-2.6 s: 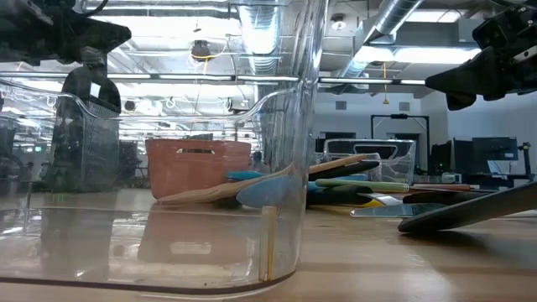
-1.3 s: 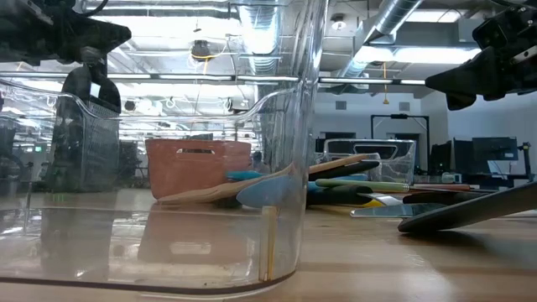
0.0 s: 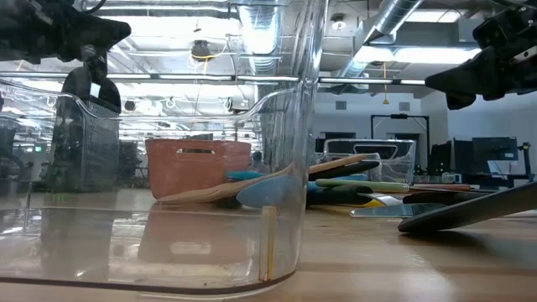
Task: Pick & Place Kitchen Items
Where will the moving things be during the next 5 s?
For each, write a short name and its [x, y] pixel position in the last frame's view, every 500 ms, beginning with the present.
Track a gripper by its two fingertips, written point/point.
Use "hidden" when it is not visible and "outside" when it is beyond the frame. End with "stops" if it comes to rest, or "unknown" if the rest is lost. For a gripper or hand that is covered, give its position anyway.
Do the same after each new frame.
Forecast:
robot's left gripper: [132, 23]/[132, 23] outside outside outside outside outside outside outside outside [339, 94]/[339, 93] [331, 97]/[331, 97]
robot's right gripper: [425, 82]/[425, 82] [424, 56]/[424, 56] [424, 54]/[424, 54] [424, 54]/[424, 54] [424, 55]/[424, 55] [424, 54]/[424, 54] [420, 60]/[420, 60] stops

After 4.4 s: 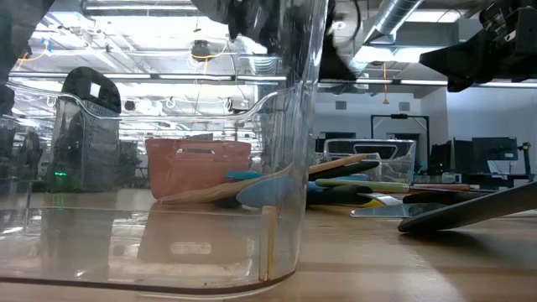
robot's left gripper: [352, 79]/[352, 79] [333, 95]/[333, 95] [312, 110]/[312, 109] [311, 109]/[312, 108] [303, 137]/[310, 135] [312, 132]/[325, 128] [309, 146]/[322, 141] [299, 160]/[311, 155] [293, 164]/[304, 162] [295, 173]/[306, 171] [298, 172]/[304, 171]

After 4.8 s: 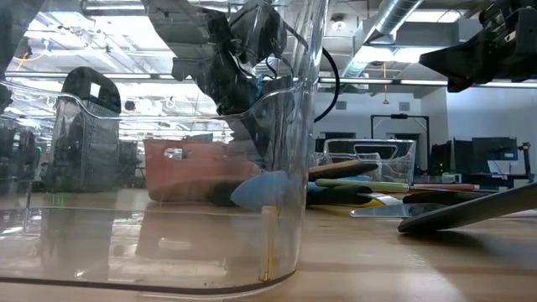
wooden slotted spatula: [250, 181] [248, 180] [248, 130] [248, 80] [214, 58] [202, 62] [226, 64] [247, 65] [253, 66] stops
robot's left gripper: [296, 172]/[306, 171] [300, 170]/[304, 169] [304, 159]/[308, 157] [309, 74]/[312, 70] [259, 26]/[261, 22] [235, 15]/[235, 11] [251, 15]/[252, 12] [275, 11]/[275, 7] [277, 17]/[278, 14] stops
robot's right gripper: [419, 59]/[419, 59] [419, 59]/[419, 59] [419, 59]/[419, 59] [419, 59]/[419, 59] [419, 59]/[419, 59] [420, 42]/[420, 42] [421, 14]/[421, 14] [394, 29]/[394, 29] [341, 28]/[341, 28] [306, 8]/[306, 8] [285, 14]/[285, 14]

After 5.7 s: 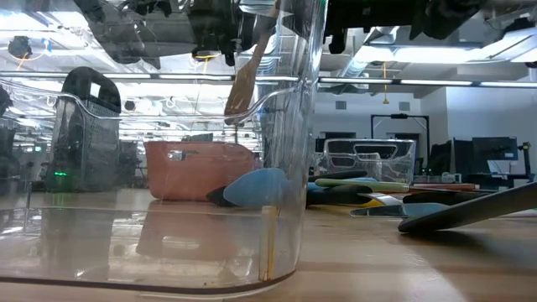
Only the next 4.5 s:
wooden slotted spatula: [252, 68] [251, 67] [251, 67] [251, 67] [251, 68] [252, 69] [252, 69] [257, 72] [283, 73] [331, 62]
robot's left gripper: [278, 22]/[278, 18] [279, 18]/[280, 14] [280, 16]/[280, 12] [280, 15]/[280, 11] [280, 15]/[280, 11] [280, 17]/[280, 12] [279, 18]/[280, 12] [278, 22]/[280, 9] [260, 15]/[261, 2] [219, 20]/[217, 7]
robot's right gripper: [278, 6]/[286, 21] outside/[287, 14] outside/[271, 12] outside/[265, 4] outside/[264, 3] outside/[264, 5] outside/[264, 5] [261, 0]/[264, 6] outside/[287, 4] outside/[332, 4]

